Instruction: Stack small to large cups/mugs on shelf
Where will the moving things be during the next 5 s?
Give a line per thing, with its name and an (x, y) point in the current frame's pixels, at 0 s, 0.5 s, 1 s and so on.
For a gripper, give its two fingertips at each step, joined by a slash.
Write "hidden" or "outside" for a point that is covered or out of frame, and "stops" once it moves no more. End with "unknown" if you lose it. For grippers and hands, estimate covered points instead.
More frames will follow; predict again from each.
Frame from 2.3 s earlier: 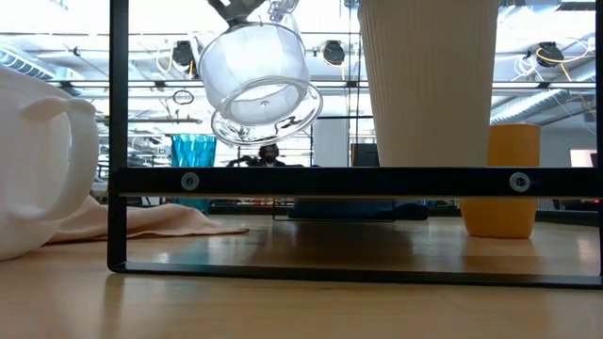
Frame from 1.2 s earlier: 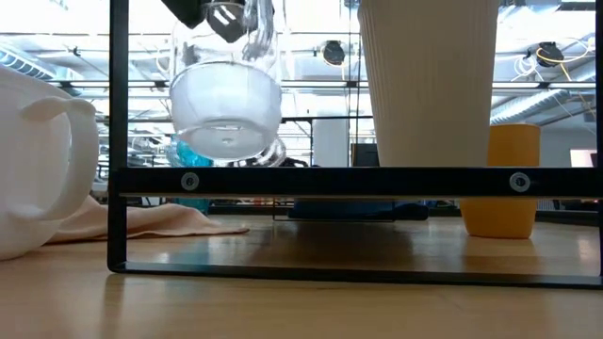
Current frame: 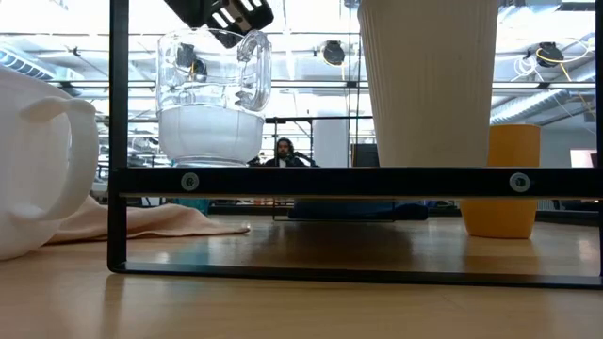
clear glass mug: (212, 99) (212, 99) (212, 99) (212, 99) (212, 99) (212, 99) (226, 98) (234, 98) (235, 98) (235, 98) (243, 96)
robot's left gripper: (192, 20)/(187, 15) (207, 7)/(203, 4) (177, 49)/(177, 49) (147, 65)/(147, 65) (152, 78)/(152, 77) (153, 63)/(152, 63) (165, 56)/(165, 56) (180, 47)/(180, 47) (157, 56)/(157, 56) (173, 95)/(173, 95) (190, 106)/(190, 106)

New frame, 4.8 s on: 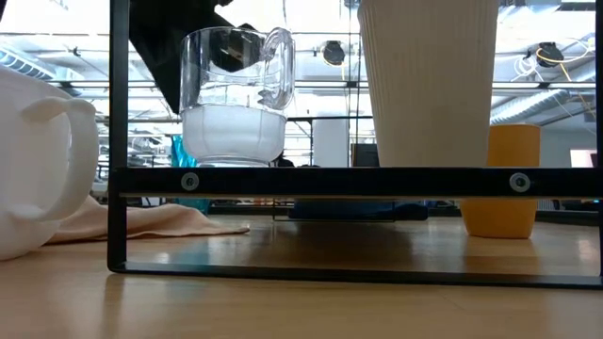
clear glass mug: (235, 98) (254, 94) stops
robot's left gripper: (182, 109)/(182, 109) (191, 101)/(191, 101) (203, 122)/(200, 122) (226, 53)/(224, 51) outside (212, 3)/outside (215, 17)/outside (229, 3)/outside outside stops
robot's right gripper: outside outside outside outside outside outside outside outside (387, 47)/(390, 52) (424, 91)/(428, 95) (439, 102)/(442, 108)

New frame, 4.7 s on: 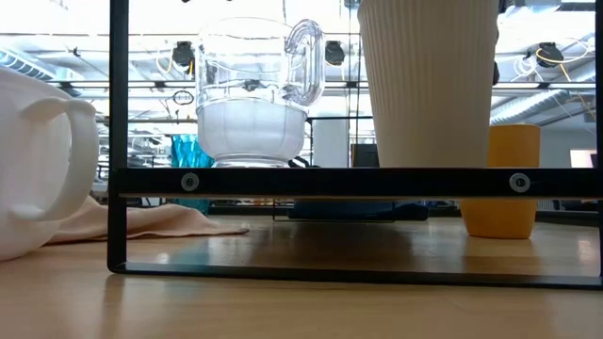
orange cup: (500, 181) (500, 181) (500, 181) (500, 181) (500, 181) (500, 181) (506, 179) (511, 177) (482, 129) hidden hidden
robot's right gripper: (437, 102)/(441, 107) (437, 100)/(439, 105) (463, 111)/(464, 115) (469, 109)/(466, 117) (480, 115)/(475, 125) (494, 139)/(490, 148) (489, 142)/(488, 146) (494, 143)/(494, 143) (481, 100)/(481, 100) (454, 64)/(454, 64) (422, 56)/(422, 56)

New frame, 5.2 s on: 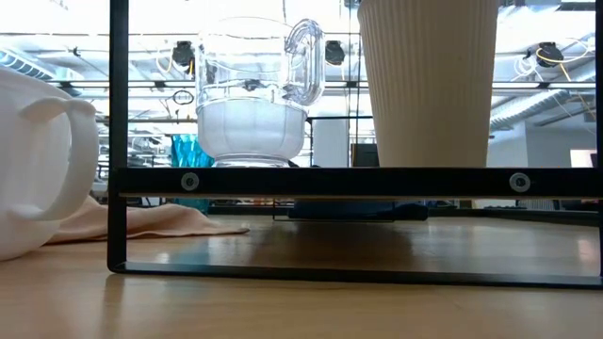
orange cup: hidden hidden (401, 100) (399, 117) (398, 119) (398, 119) (398, 119) (405, 125) (403, 127) stops
robot's right gripper: (413, 55)/(413, 55) (409, 65)/(409, 65) (401, 80)/(401, 80) (394, 91)/(394, 91) (394, 91)/(394, 91) (389, 90)/(389, 90) (399, 105)/(399, 105) (406, 111)/(406, 111) (402, 102)/(402, 102) (402, 99)/(402, 99) (398, 97)/(398, 98)

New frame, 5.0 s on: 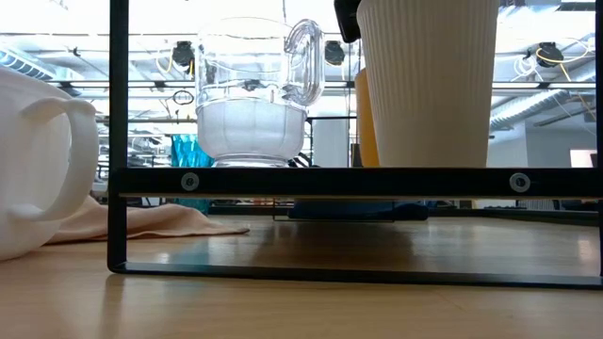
white mug with handle: (17, 163) (17, 163) (17, 163) (17, 163) (17, 163) (17, 163) (17, 163) (17, 163) (17, 163) (24, 157) (65, 138)
robot's left gripper: outside outside (228, 1)/outside (182, 20)/outside (133, 31)/outside (105, 44)/outside (84, 70)/(33, 28) (62, 144)/(2, 124) (63, 146)/(15, 128) (51, 138)/(49, 137) (82, 103)/(81, 103)
robot's right gripper: (398, 97)/(398, 98) (399, 94)/(399, 98) (396, 78)/(397, 81) (387, 56)/(388, 59) (375, 49)/(377, 52) (370, 39)/(371, 43) (370, 24)/(371, 29) outside/(376, 3) stops

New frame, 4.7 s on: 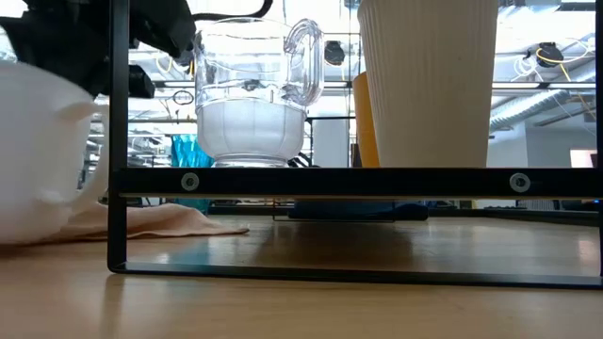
white mug with handle: (28, 153) (98, 125) (168, 102) (218, 81) (253, 73) (268, 87) (274, 97) (270, 106) (270, 115) (277, 119) (284, 126)
robot's left gripper: (54, 133)/(52, 133) (109, 87)/(109, 86) (152, 99)/(153, 99) (211, 77)/(211, 77) (230, 68)/(230, 68) (255, 76)/(255, 76) (241, 86)/(242, 85) (234, 91)/(234, 91) (236, 95)/(237, 95) (246, 104)/(247, 104) (253, 112)/(253, 112)
robot's right gripper: outside/(374, 5) outside/(374, 5) (373, 0)/(373, 7) (371, 5)/(371, 10) (372, 4)/(371, 9) outside/(379, 2) outside outside stops

